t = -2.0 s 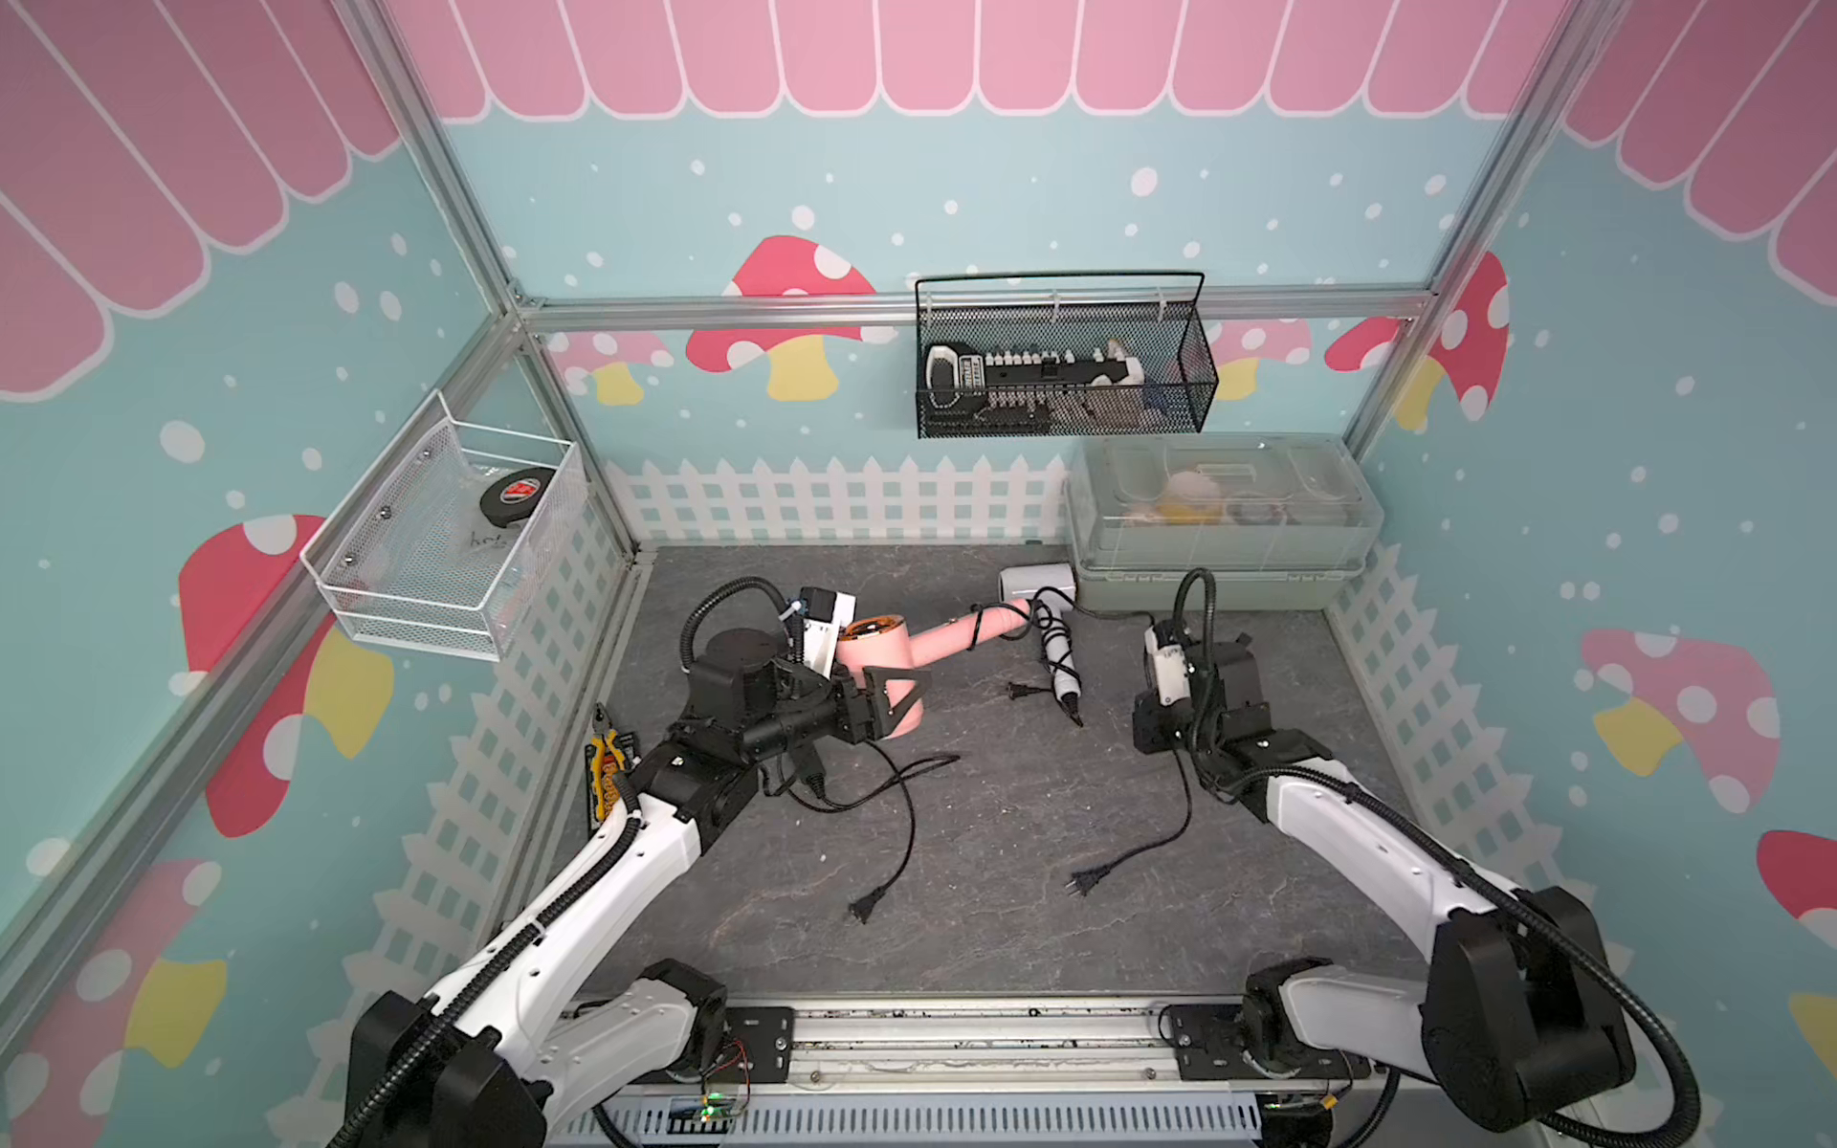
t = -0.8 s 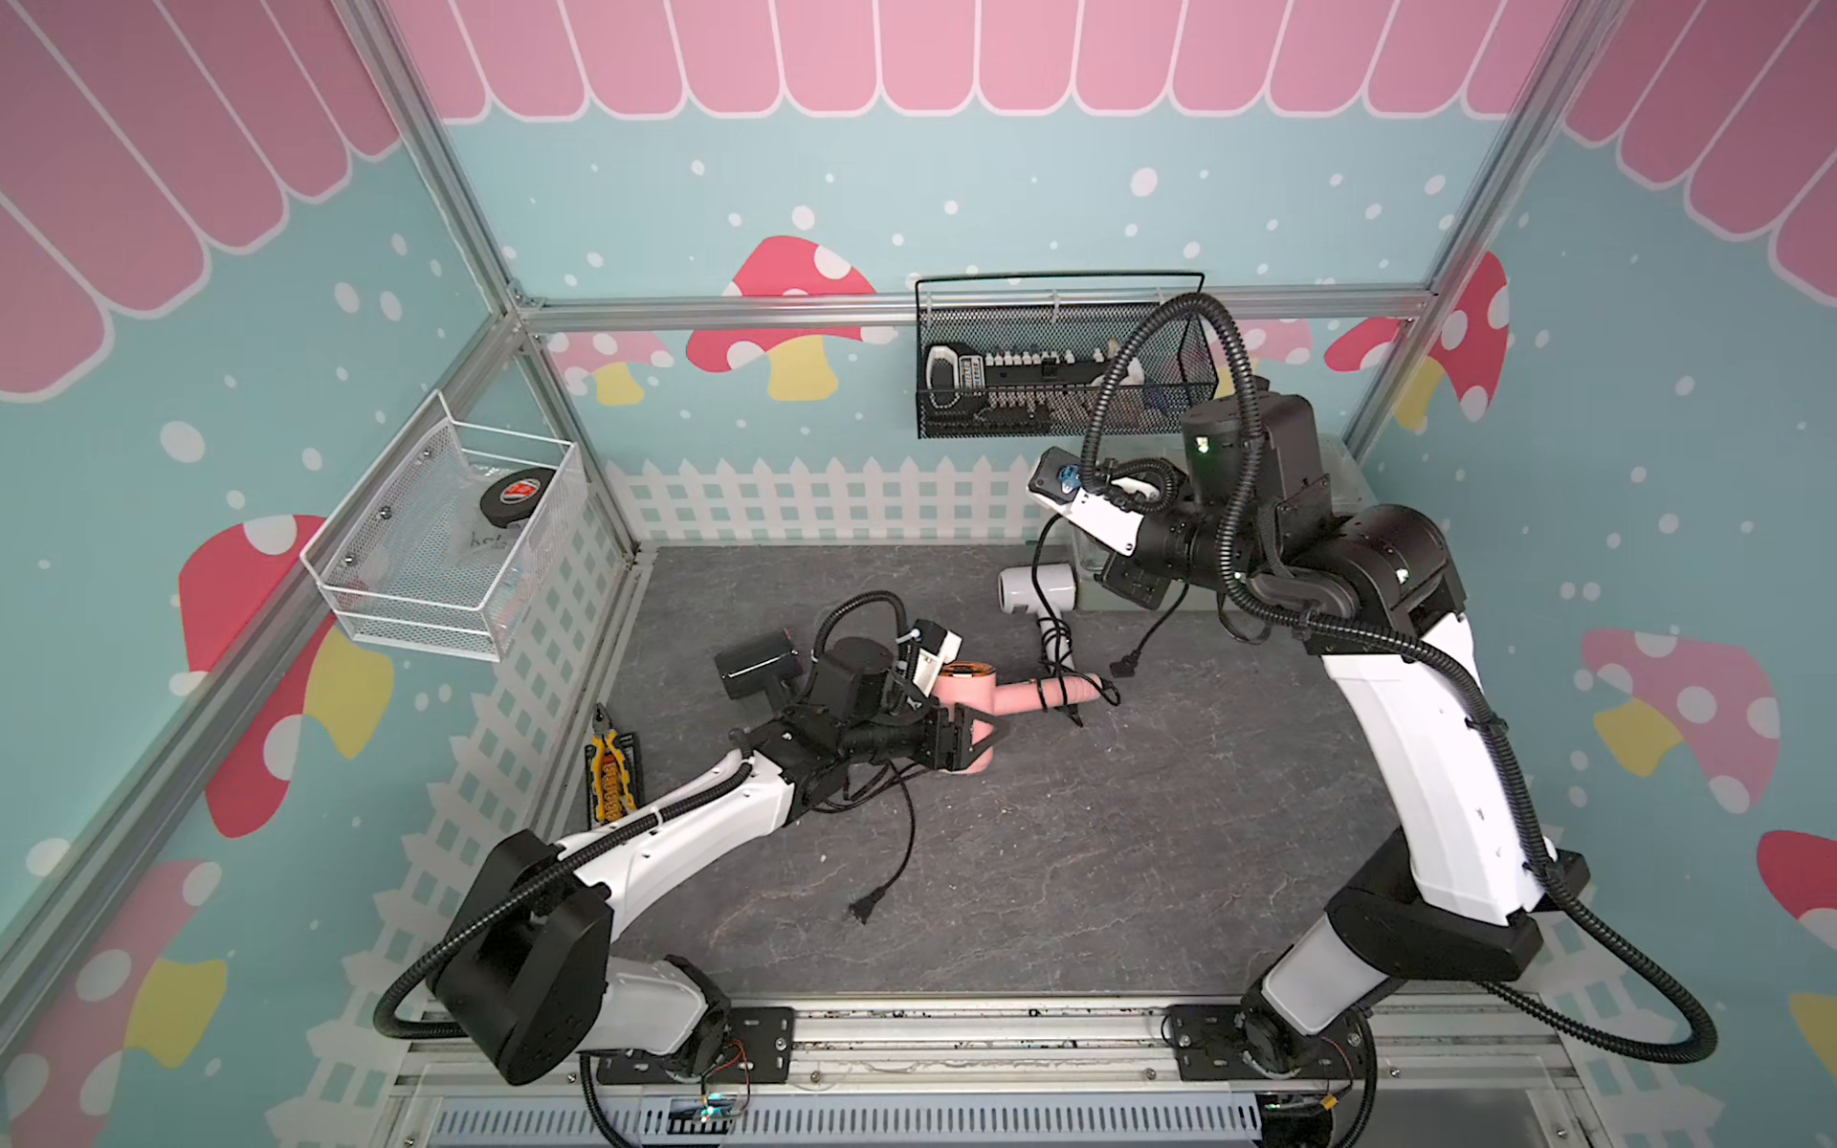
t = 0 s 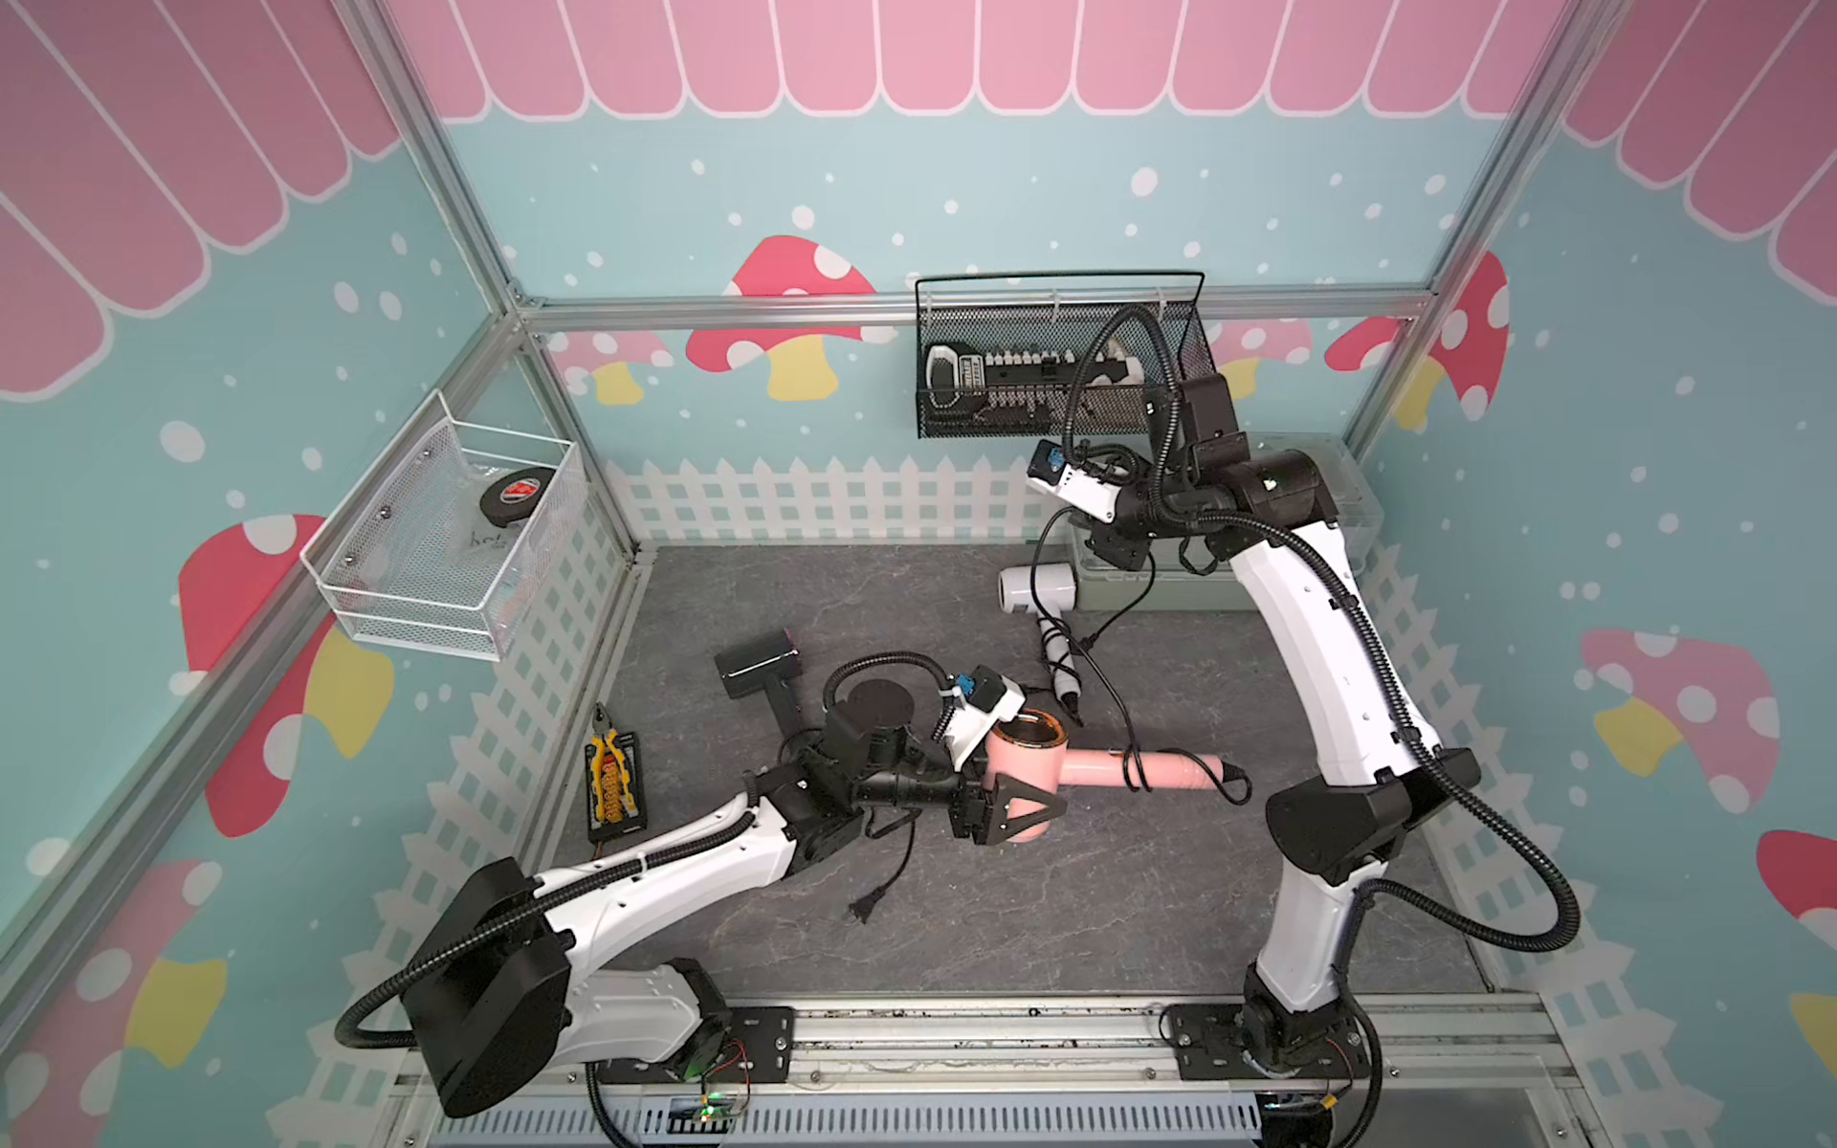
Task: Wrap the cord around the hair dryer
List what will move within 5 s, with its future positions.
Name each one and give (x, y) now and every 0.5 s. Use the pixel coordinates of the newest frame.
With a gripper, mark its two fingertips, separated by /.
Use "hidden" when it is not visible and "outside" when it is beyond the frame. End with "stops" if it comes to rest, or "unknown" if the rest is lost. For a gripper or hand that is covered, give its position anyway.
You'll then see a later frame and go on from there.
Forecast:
pink hair dryer with black cord: (1079, 772) (1053, 729) (1015, 678) (986, 633) (930, 582) (898, 580) (951, 637) (1039, 723) (1048, 717) (1015, 678) (974, 634)
left gripper: (1065, 809)/(1056, 772) (1042, 769)/(1033, 735) (1012, 716)/(998, 689) (994, 664)/(970, 646) (944, 608)/(918, 599) (913, 608)/(887, 597) (963, 663)/(940, 650) (1038, 758)/(1026, 729) (1043, 755)/(1032, 723) (1014, 712)/(999, 685) (981, 662)/(959, 643)
right gripper: (1088, 548)/(1097, 540) (1111, 571)/(1119, 563) (1138, 597)/(1146, 588) (1116, 664)/(1125, 655) (1065, 695)/(1077, 686) (1111, 669)/(1122, 660) (1092, 614)/(1101, 605) (1108, 579)/(1117, 570) (1105, 567)/(1114, 558) (1113, 577)/(1121, 568) (1119, 600)/(1127, 591)

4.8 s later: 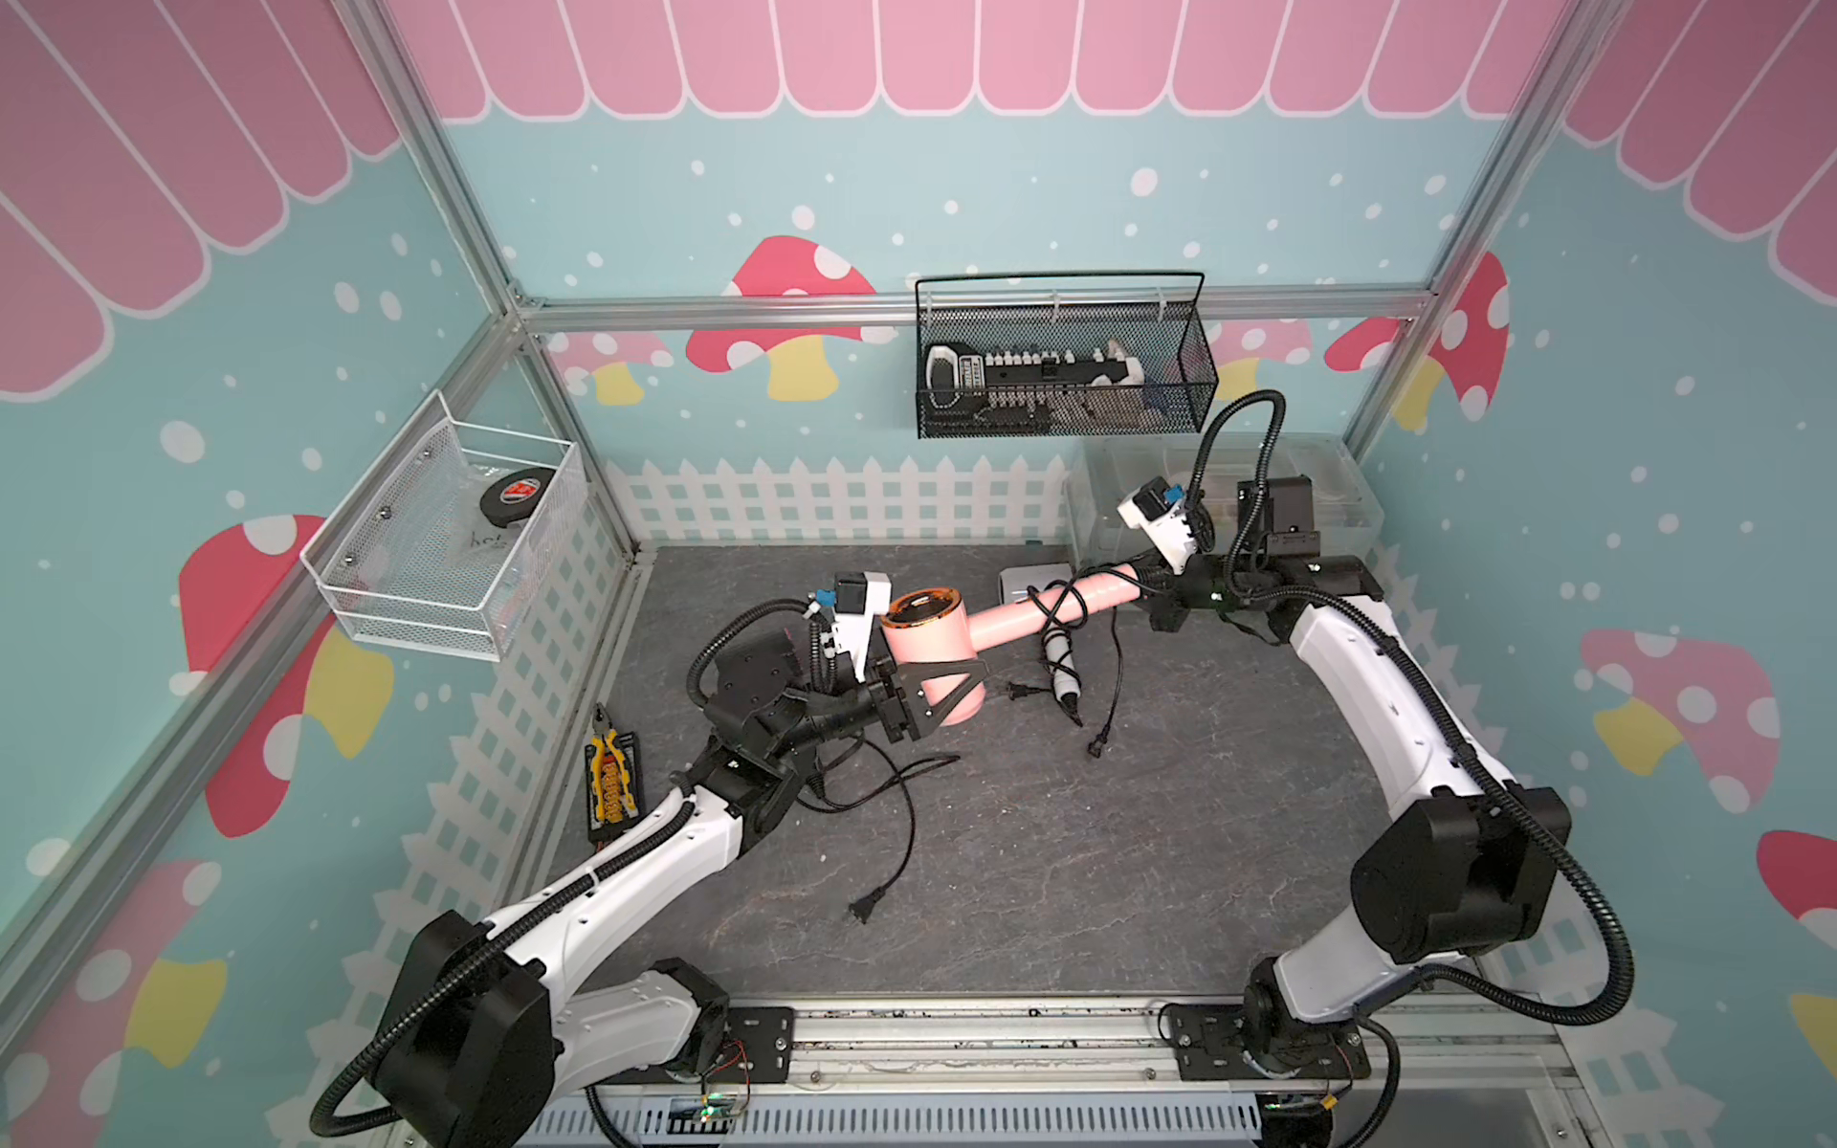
pink hair dryer with black cord: (979, 640) (967, 626) (970, 581) (973, 537) (962, 522) (953, 517) (956, 505) (918, 488) (904, 502) (972, 602) (1016, 695)
left gripper: (982, 669)/(961, 649) (979, 651)/(956, 634) (985, 608)/(960, 591) (992, 565)/(964, 548) (980, 547)/(951, 533) (970, 540)/(941, 528) (970, 528)/(941, 519) (944, 508)/(916, 502) (934, 517)/(904, 515) (991, 622)/(967, 608) (1018, 719)/(1005, 695)
right gripper: (1128, 594)/(1137, 585) (1105, 608)/(1114, 600) (1072, 628)/(1080, 613) (1040, 648)/(1046, 626) (1040, 656)/(1047, 632) (1045, 660)/(1053, 634) (1062, 617)/(1074, 606) (1028, 660)/(1039, 649) (1032, 681)/(1044, 673) (1099, 647)/(1110, 638) (1060, 581)/(1069, 572)

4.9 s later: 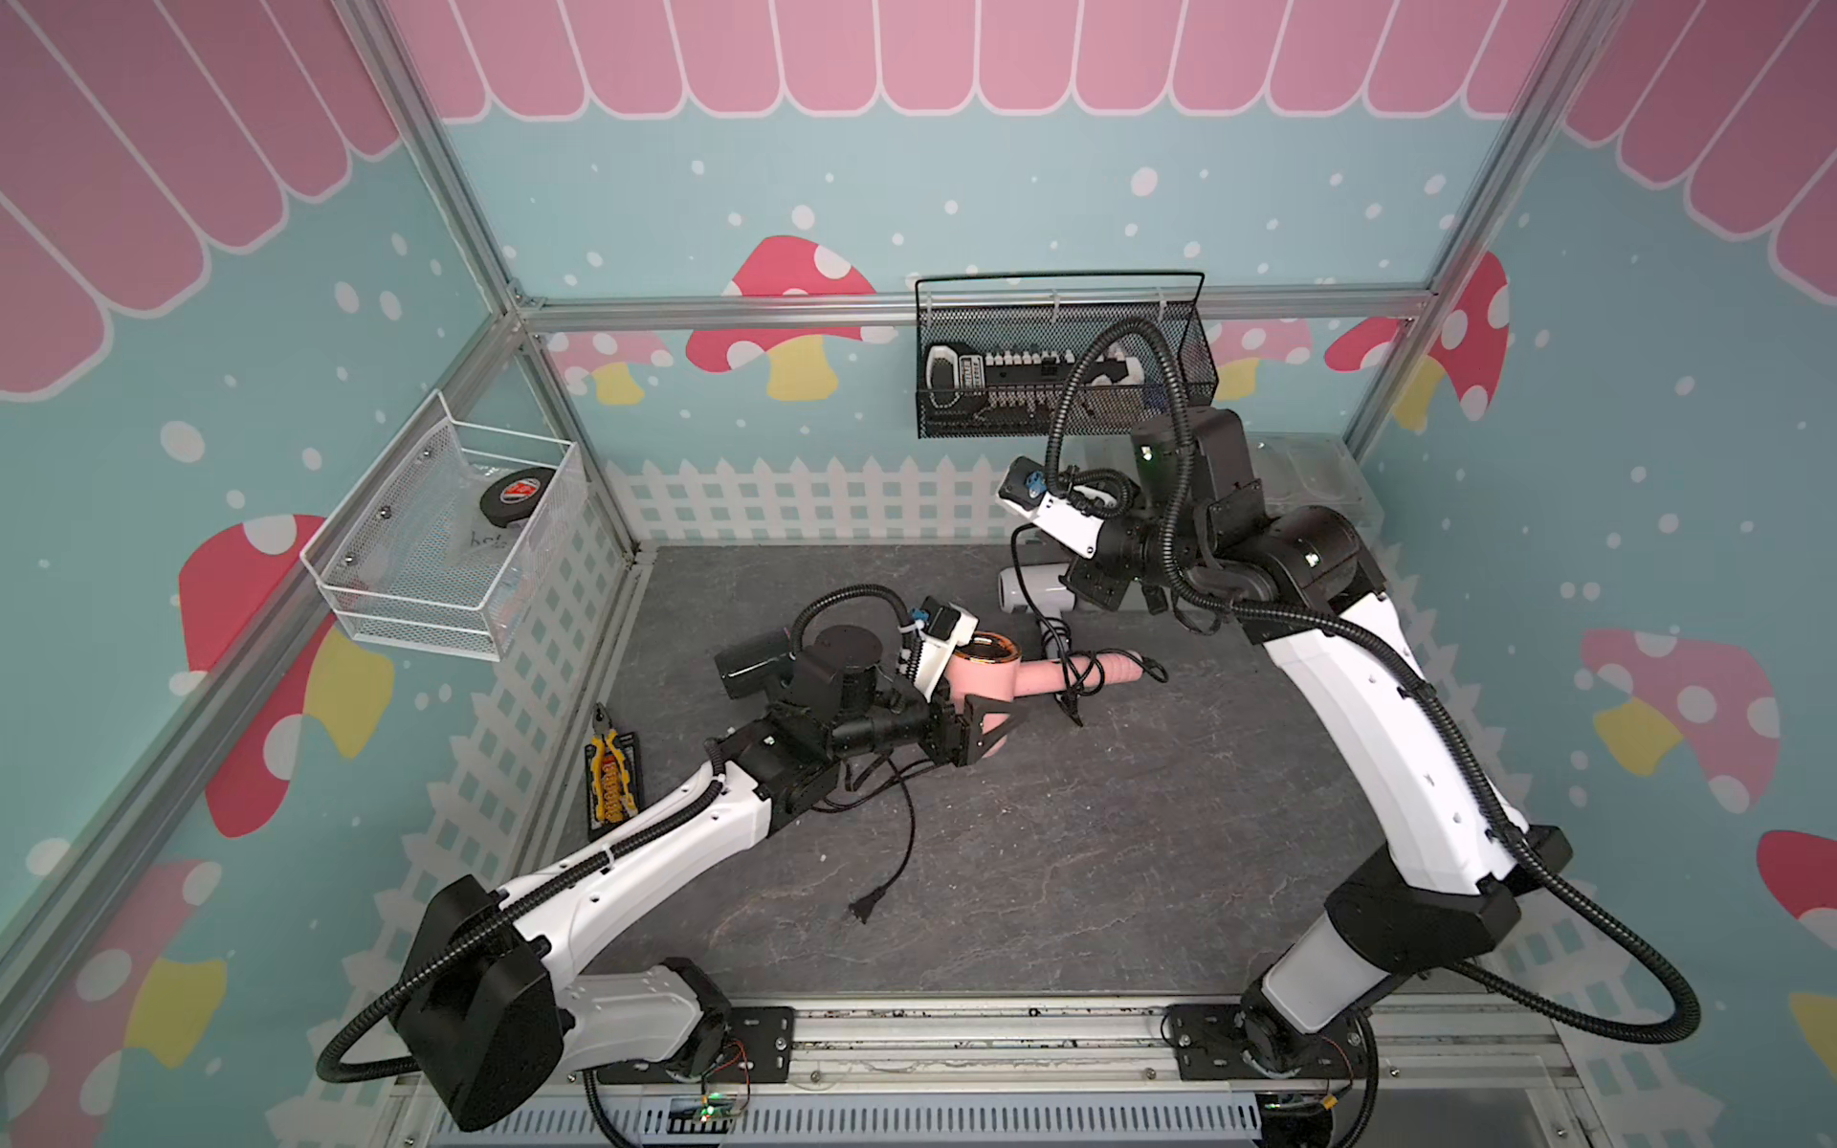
pink hair dryer with black cord: (1013, 689) (1028, 720) (1024, 717) (999, 687) (971, 655) (944, 623) (937, 621) (930, 619) (928, 624) (948, 658) (970, 689)
left gripper: (1016, 712)/(1002, 689) (1028, 750)/(1016, 720) (1021, 748)/(1010, 717) (1001, 719)/(987, 689) (979, 681)/(961, 658) (959, 643)/(936, 626) (953, 642)/(929, 627) (946, 641)/(921, 628) (945, 647)/(920, 635) (966, 681)/(941, 665) (984, 715)/(962, 693)
right gripper: (1062, 583)/(1071, 574) (1052, 573)/(1061, 564) (1064, 564)/(1073, 556) (1059, 602)/(1067, 593) (1061, 632)/(1070, 623) (1068, 657)/(1076, 649) (1051, 673)/(1061, 664) (1035, 688)/(1046, 679) (1021, 698)/(1032, 689) (1015, 687)/(1026, 678) (1009, 674)/(1020, 666)

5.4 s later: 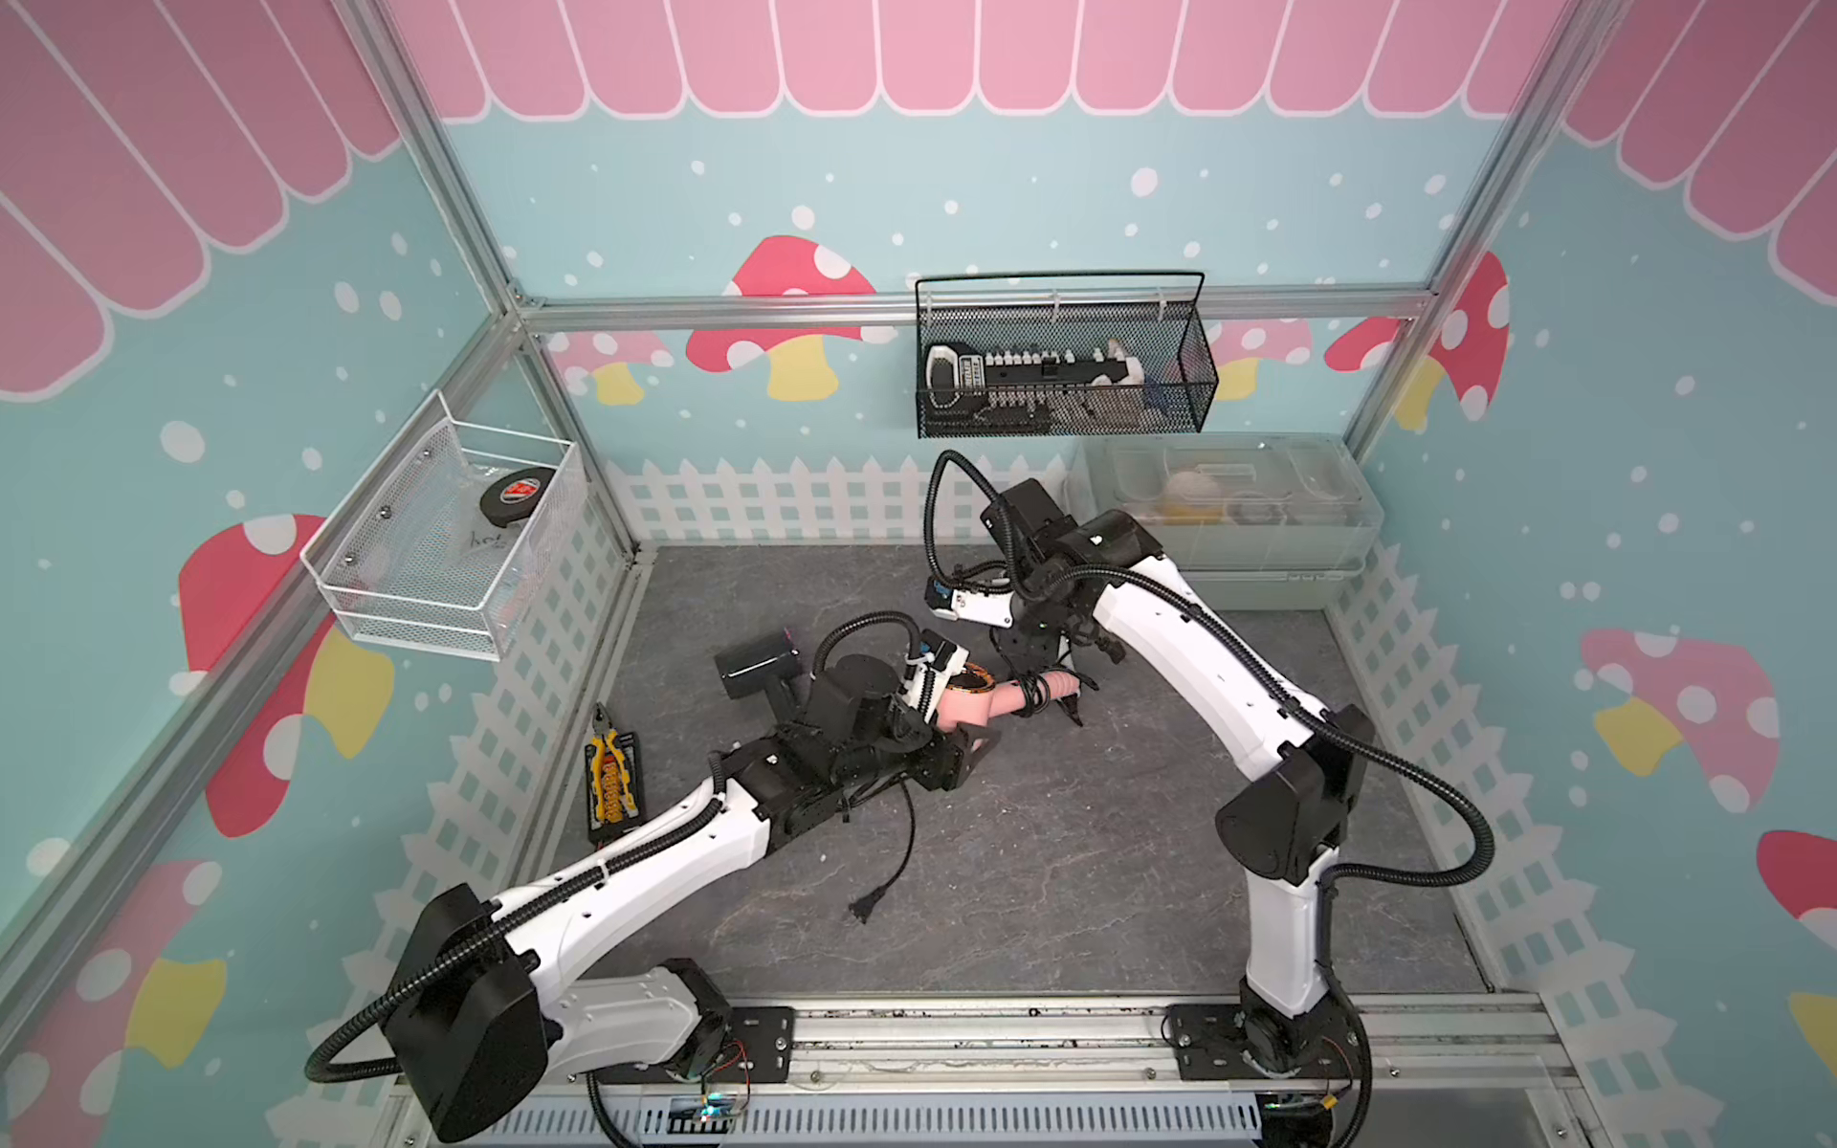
pink hair dryer with black cord: (990, 703) (987, 726) (1002, 755) (1012, 761) (1022, 766) (1023, 770) (1024, 773) (1017, 764) (1003, 747) (990, 730) (996, 707)
left gripper: (993, 738)/(976, 712) (993, 755)/(982, 726) (1005, 786)/(996, 752) (1012, 791)/(1003, 756) (1019, 795)/(1010, 761) (1019, 800)/(1012, 765) (1019, 805)/(1013, 770) (1013, 795)/(1006, 762) (1003, 777)/(994, 746) (992, 758)/(981, 729) (1001, 734)/(988, 707)
right gripper: (1002, 663)/(1013, 657) (1005, 686)/(1016, 680) (1016, 680)/(1028, 674) (1020, 683)/(1032, 677) (1025, 686)/(1036, 680) (1035, 687)/(1047, 680) (1046, 688)/(1058, 680) stops

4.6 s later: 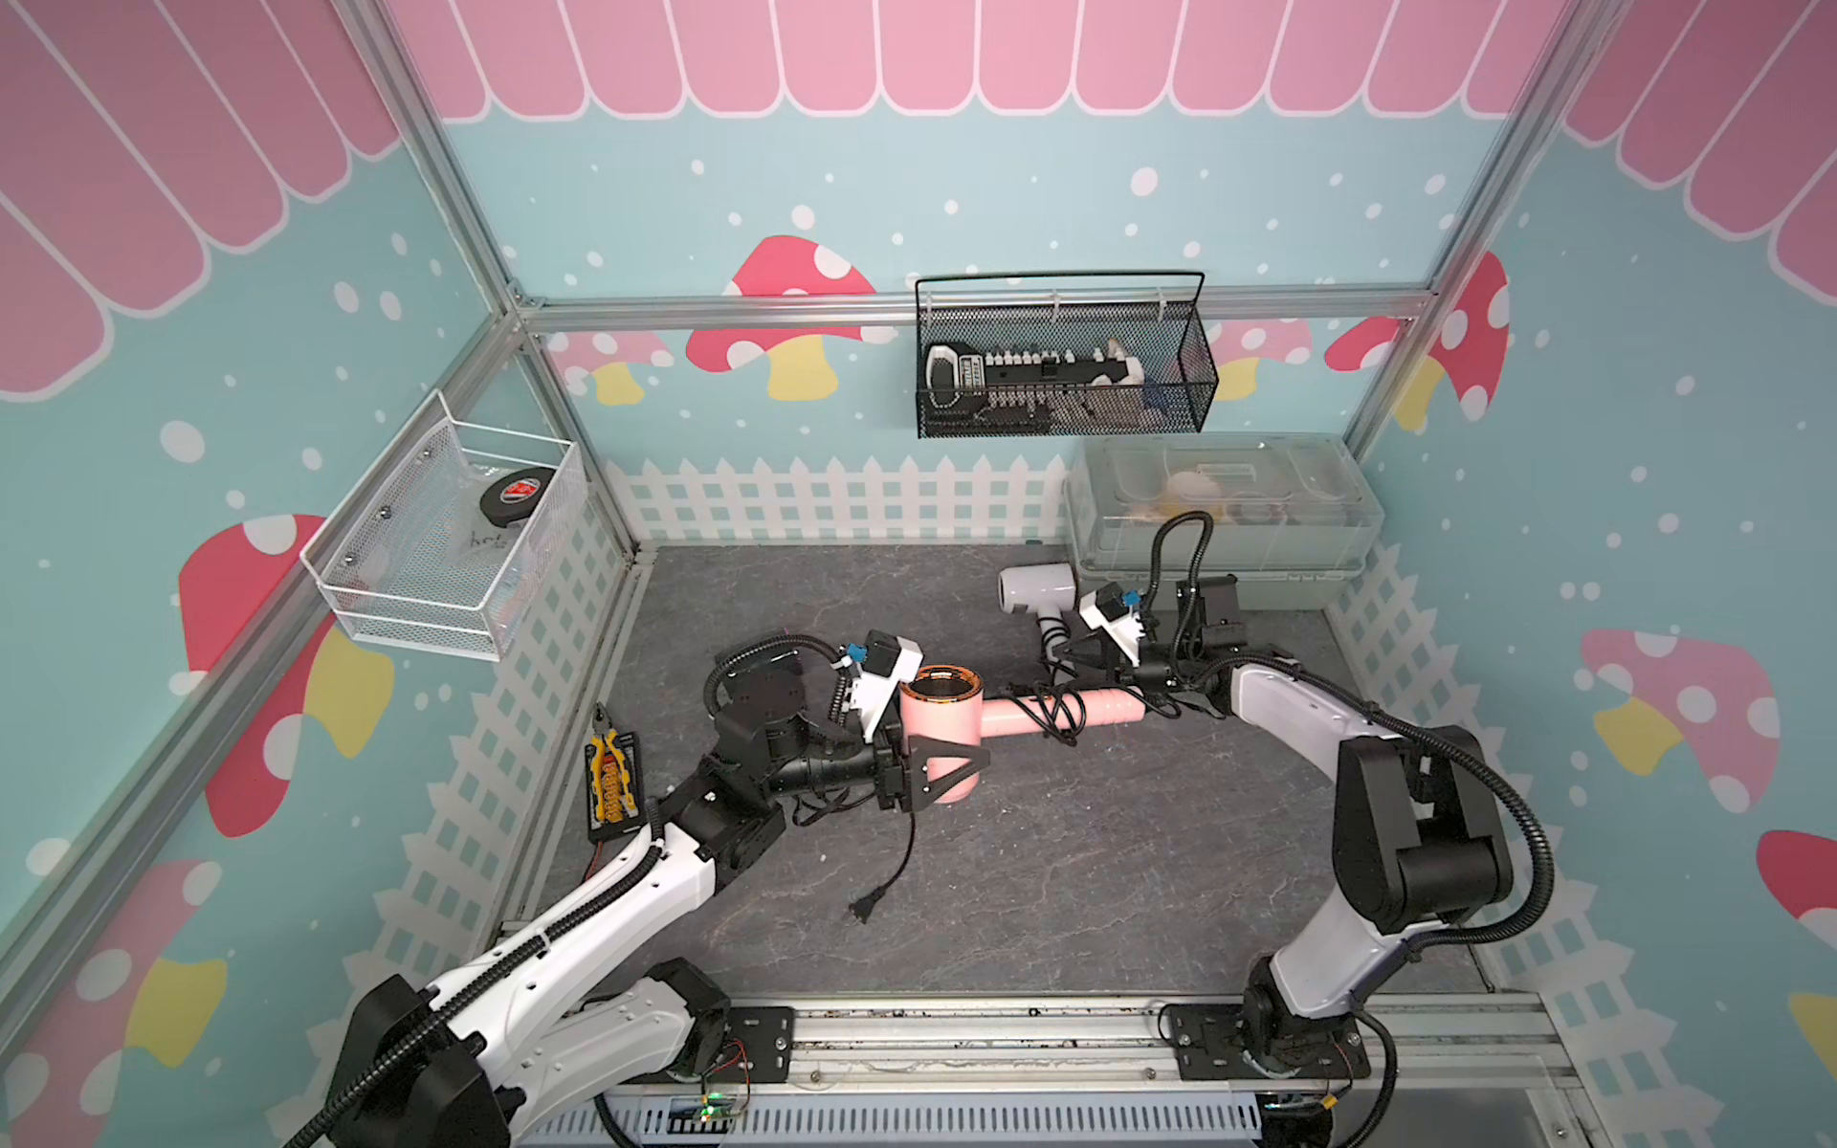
pink hair dryer with black cord: (987, 726) (998, 703) (1008, 679) (1015, 659) (1005, 658) (990, 661) (976, 660) (962, 653) (947, 646) (951, 664) (967, 696)
left gripper: (990, 755)/(979, 726) (1004, 729)/(990, 703) (1017, 704)/(1001, 679) (1027, 681)/(1009, 659) (1018, 676)/(998, 656) (996, 675)/(975, 657) (975, 668)/(952, 655) (966, 660)/(941, 649) (957, 652)/(931, 642) (962, 673)/(938, 660) (974, 712)/(956, 691)
right gripper: (1059, 666)/(1068, 657) (1049, 679)/(1057, 670) (1039, 692)/(1045, 682) (1028, 700)/(1034, 689) (1016, 694)/(1023, 682) (1010, 694)/(1018, 682) (1015, 695)/(1024, 683) (1019, 709)/(1029, 699) (1023, 723)/(1034, 714) (1036, 724)/(1047, 715) (1047, 715)/(1058, 707)

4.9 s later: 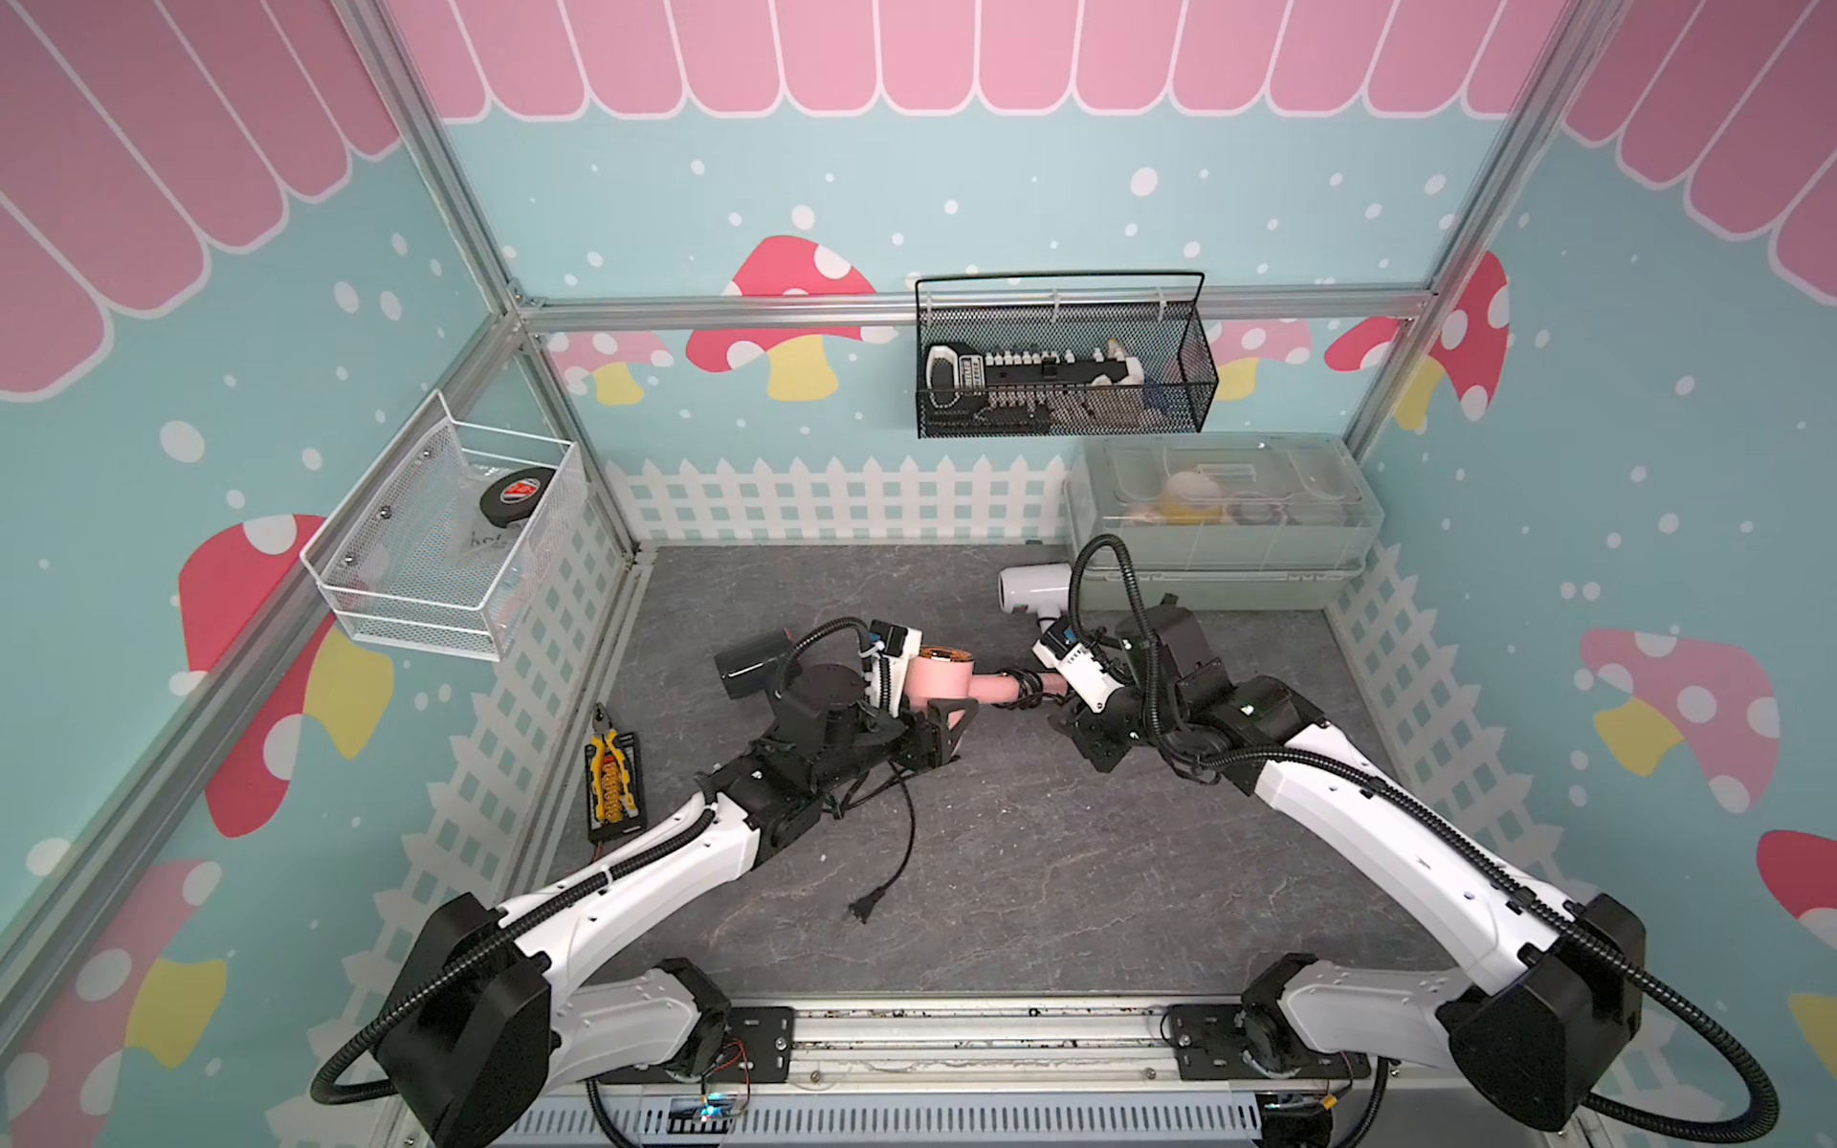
pink hair dryer with black cord: (964, 692) (977, 715) (988, 735) (999, 753) (1013, 773) (1024, 782) (1020, 788) (1019, 789) (1019, 787) (1003, 805) (994, 807)
left gripper: (973, 706)/(953, 686) (980, 735)/(966, 709) (989, 757)/(979, 727) (1002, 770)/(993, 739) (1016, 784)/(1009, 753) (1028, 784)/(1021, 752) (1024, 788)/(1017, 756) (1020, 789)/(1014, 758) (1019, 787)/(1011, 755) (1005, 800)/(994, 771) (995, 799)/(983, 773)
right gripper: (1051, 717)/(1062, 709) (1033, 707)/(1044, 698) (1023, 705)/(1034, 697) (1024, 717)/(1035, 712) (1022, 731)/(1033, 725) (1026, 740)/(1037, 734) (1032, 745)/(1044, 739) (1045, 748)/(1056, 743) (1052, 749)/(1064, 743) (1053, 761)/(1065, 755) (1067, 759)/(1079, 755)

